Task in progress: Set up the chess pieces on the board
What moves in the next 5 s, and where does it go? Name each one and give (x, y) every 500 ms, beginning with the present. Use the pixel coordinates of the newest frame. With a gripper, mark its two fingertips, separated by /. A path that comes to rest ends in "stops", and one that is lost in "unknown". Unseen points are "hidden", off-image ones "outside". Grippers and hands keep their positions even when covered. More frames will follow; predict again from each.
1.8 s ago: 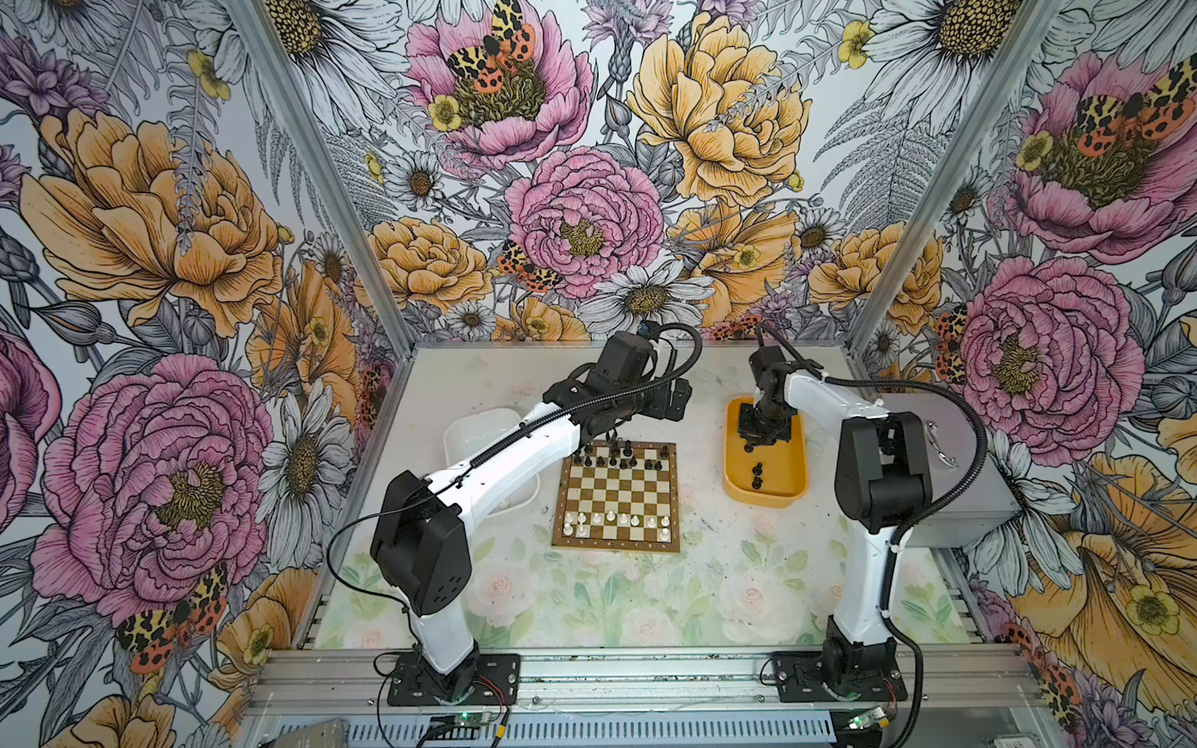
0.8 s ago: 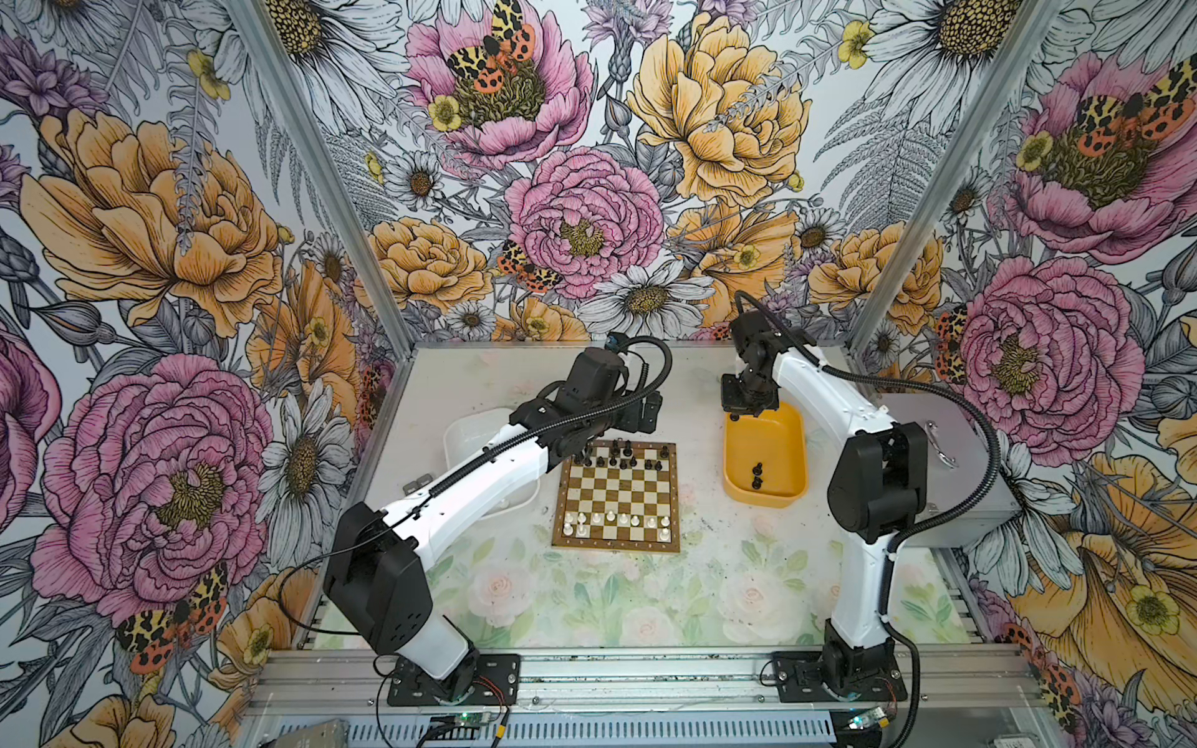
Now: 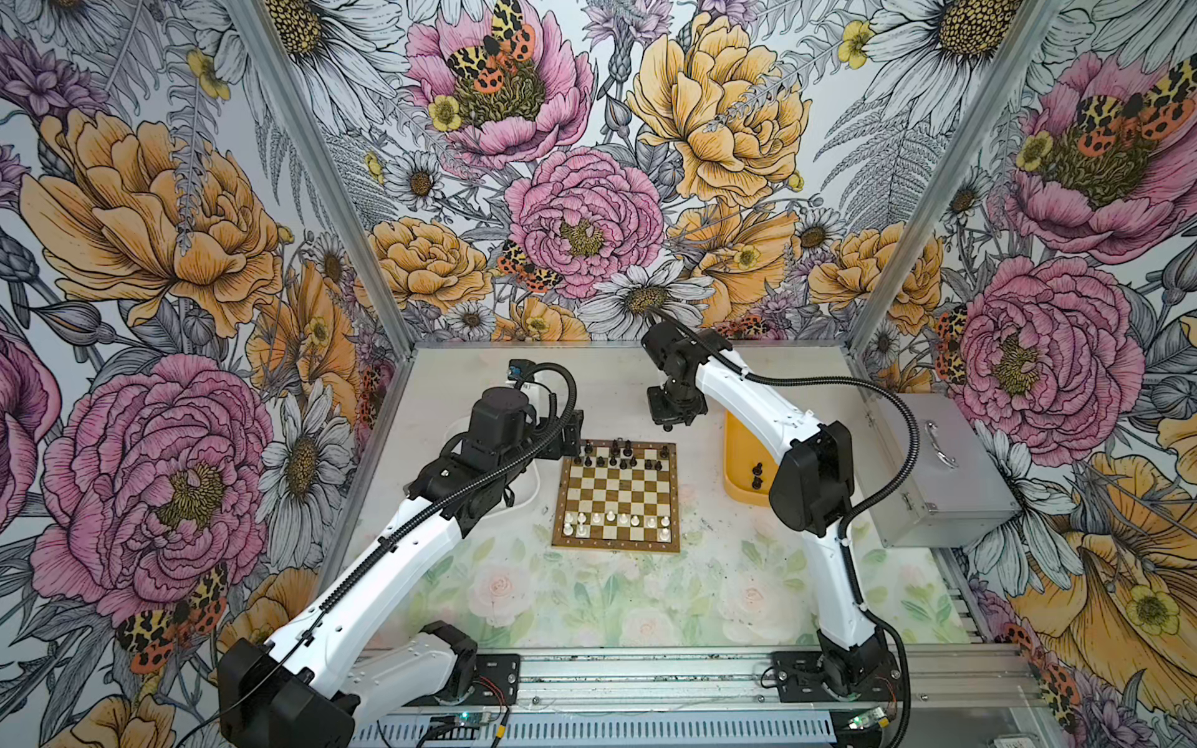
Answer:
black chess bishop: (668, 424) (655, 428) (649, 438) (646, 443) (643, 447) stops
left gripper: (569, 451)/(569, 438) (563, 449)/(563, 436) (563, 449)/(563, 436) (564, 449)/(564, 436) (565, 449)/(565, 436) (565, 448)/(565, 435) (565, 447)/(565, 434) (565, 447)/(565, 434) (565, 445)/(565, 432) (585, 441)/(587, 428) (637, 430)/(642, 417)
right gripper: (664, 421)/(673, 421) (651, 424)/(660, 424) (645, 434)/(655, 434) (642, 440)/(652, 440) (640, 443)/(649, 443) (638, 445)/(648, 445) (637, 446)/(646, 446) (636, 447)/(646, 447) (634, 447)/(647, 447) (660, 436)/(675, 436) (724, 417)/(739, 419)

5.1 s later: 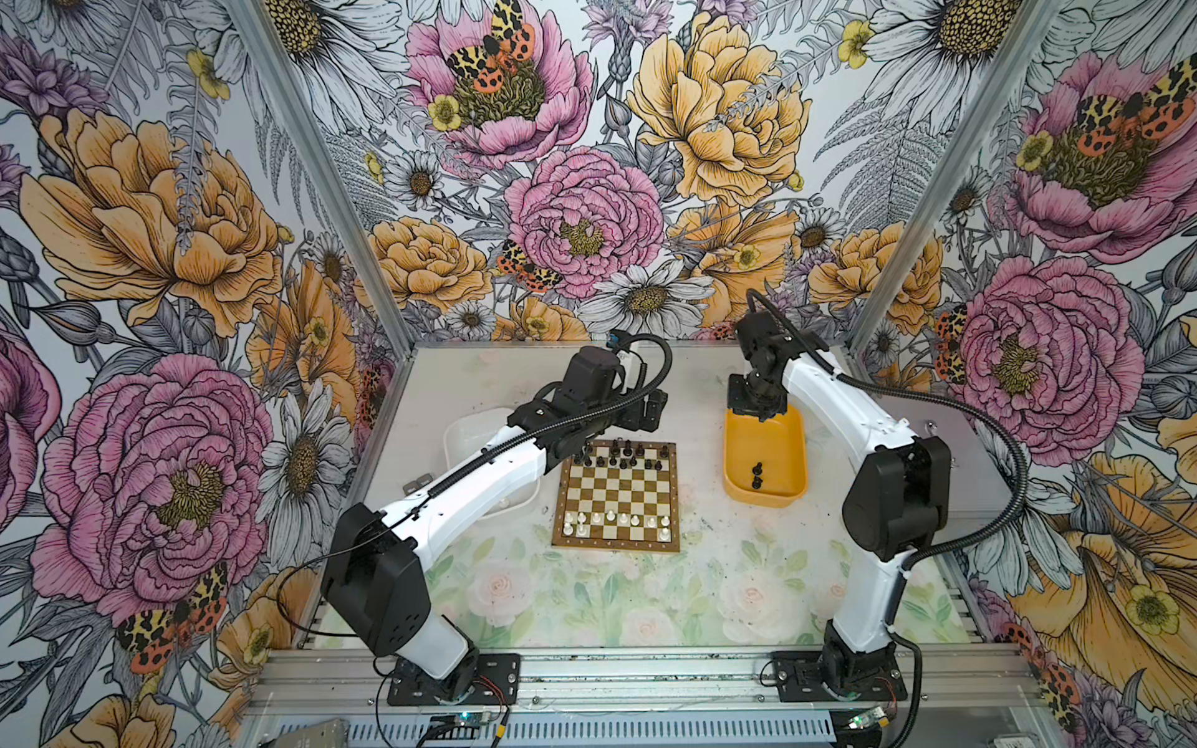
black chess bishop: (757, 469) (757, 469) (757, 469) (757, 469) (757, 469) (757, 469) (756, 468) (749, 459) (742, 451) (718, 423) (659, 407)
left gripper: (647, 428)/(653, 415) (688, 439)/(696, 426) (688, 439)/(696, 426) (688, 440)/(695, 427) (686, 441)/(694, 428) (686, 442)/(694, 429) (682, 443)/(689, 430) (661, 441)/(667, 428) (640, 440)/(644, 427) (601, 441)/(602, 428) (565, 449)/(565, 436)
right gripper: (737, 413)/(752, 415) (752, 462)/(767, 464) (754, 456)/(769, 458) (753, 464)/(767, 466) (752, 464)/(765, 466) (754, 464)/(763, 466) (752, 464)/(762, 466) (745, 455)/(755, 457) (738, 447)/(748, 449) (714, 420)/(723, 421) (655, 405)/(664, 404)

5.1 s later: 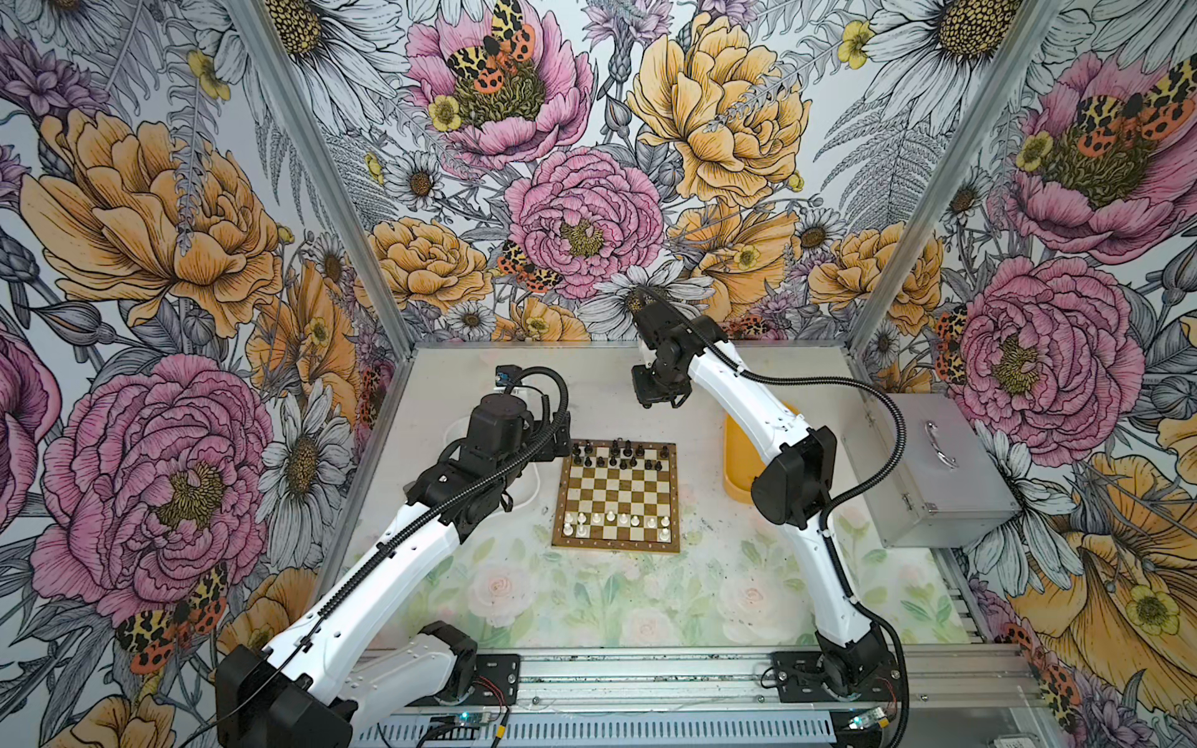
black chess bishop: (647, 404) (610, 428) (605, 437) (603, 447) stops
left gripper: (557, 451)/(557, 438) (546, 453)/(544, 439) (540, 454)/(538, 441) (539, 454)/(537, 441) (539, 454)/(537, 441) (539, 454)/(537, 441) (539, 454)/(537, 441) (538, 454)/(536, 441) (536, 454)/(534, 441) (542, 444)/(540, 430) (583, 429)/(584, 416)
right gripper: (643, 402)/(653, 400) (606, 426)/(615, 424) (601, 435)/(611, 433) (599, 444)/(609, 442) (598, 448)/(608, 446) (598, 449)/(608, 447) (598, 449)/(608, 447) (597, 449)/(609, 447) (594, 444)/(608, 442) (620, 407)/(635, 406) (695, 375)/(710, 376)

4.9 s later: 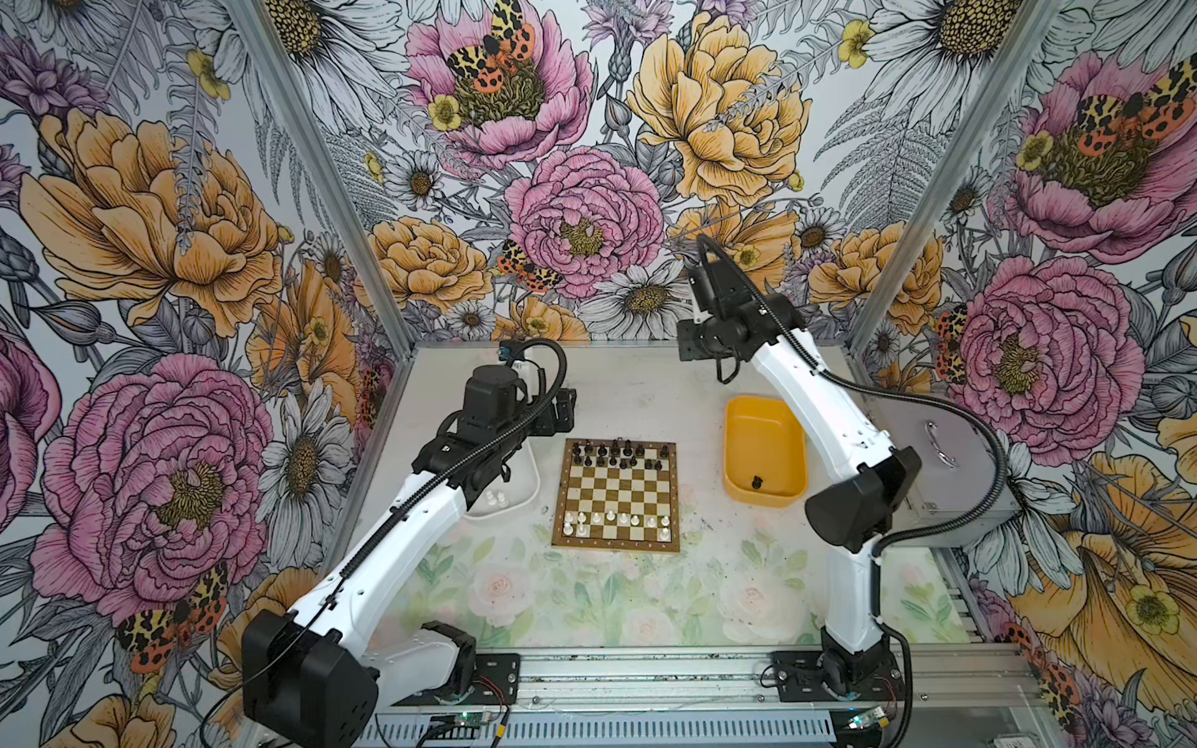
left gripper: (563, 430)/(563, 417) (639, 425)/(642, 412) (704, 421)/(710, 408) (698, 421)/(703, 408) (685, 412)/(690, 399) (685, 413)/(690, 400) (684, 414)/(690, 401) (681, 419)/(686, 406) stops
right gripper: (683, 359)/(698, 359) (730, 420)/(744, 423) (769, 474)/(782, 479) (755, 476)/(770, 480) (752, 474)/(767, 477) stops

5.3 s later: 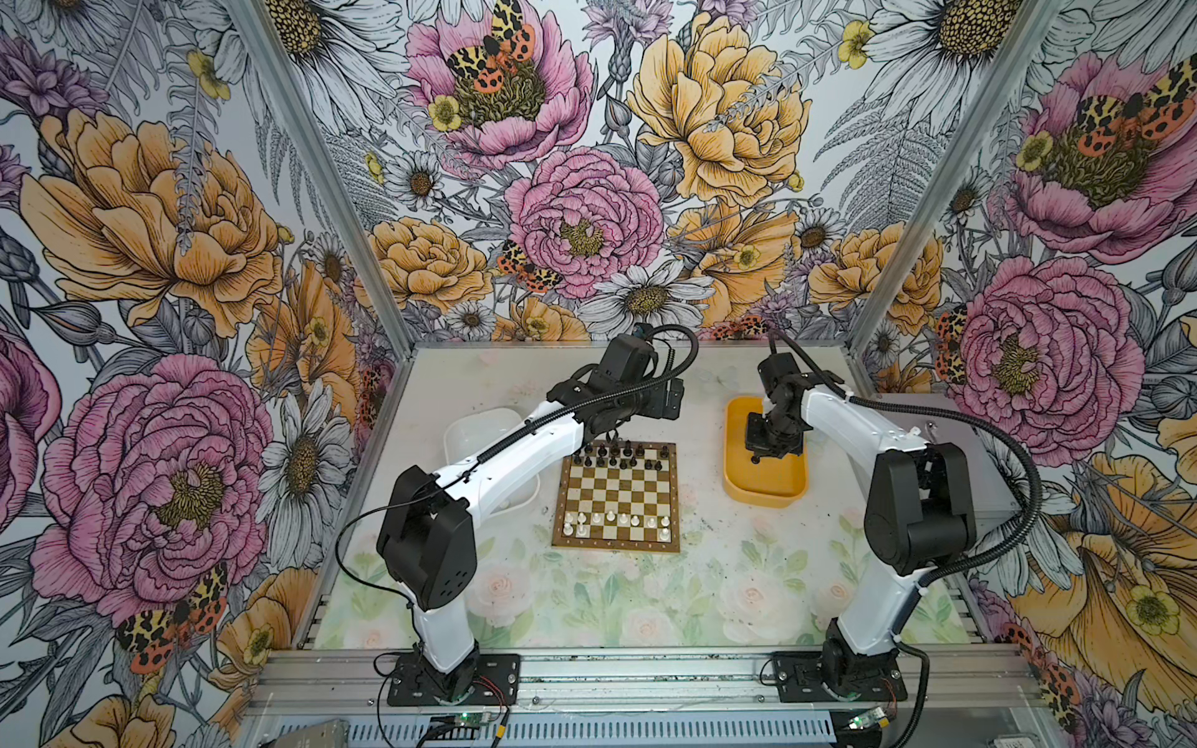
black chess knight: (756, 456) (709, 425) (674, 431) (660, 434) (652, 440) (652, 446) stops
left gripper: (666, 417)/(671, 404) (632, 426)/(636, 413) (584, 440)/(585, 427) (564, 442)/(564, 429) stops
right gripper: (752, 453)/(761, 454) (705, 421)/(714, 422) (670, 427)/(680, 427) (657, 430)/(666, 430) (649, 436)/(658, 436) (649, 442)/(658, 442) (649, 446)/(658, 446) (648, 447)/(659, 447) (645, 442)/(659, 442) (651, 436)/(666, 436) (660, 447)/(674, 447)

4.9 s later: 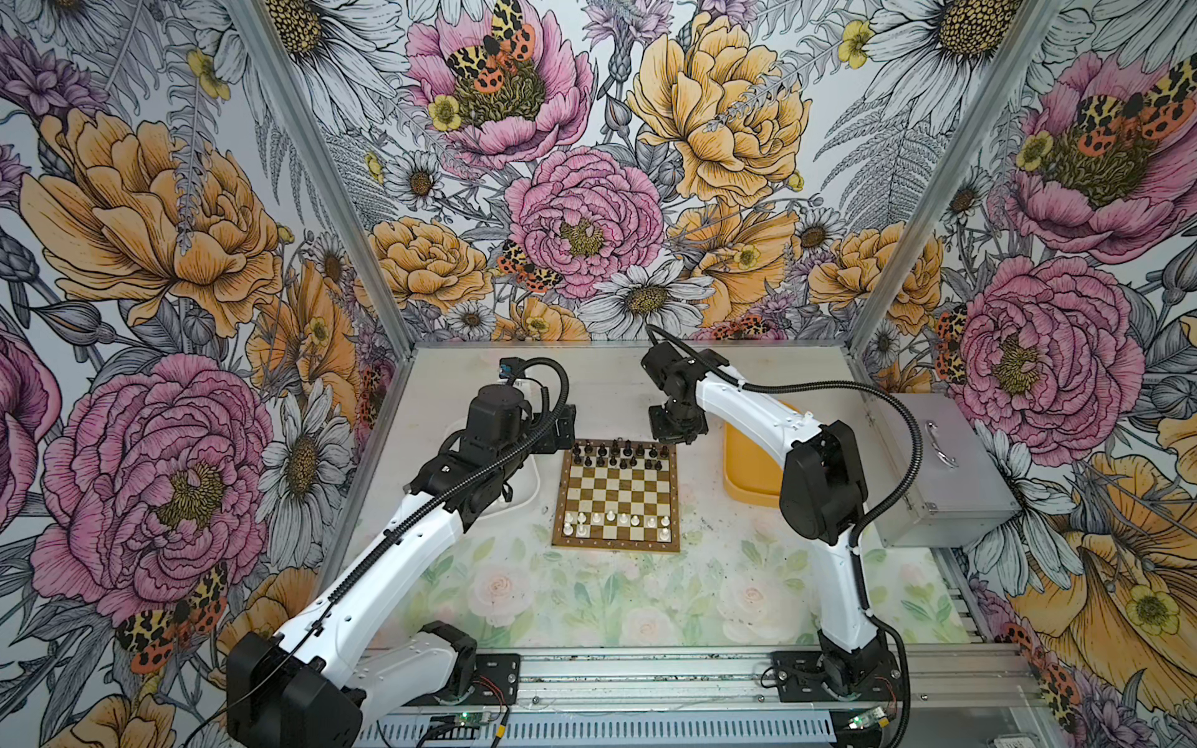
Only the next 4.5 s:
right gripper: (660, 445)/(675, 445) (656, 455)/(671, 455) (655, 460)/(670, 460) stops

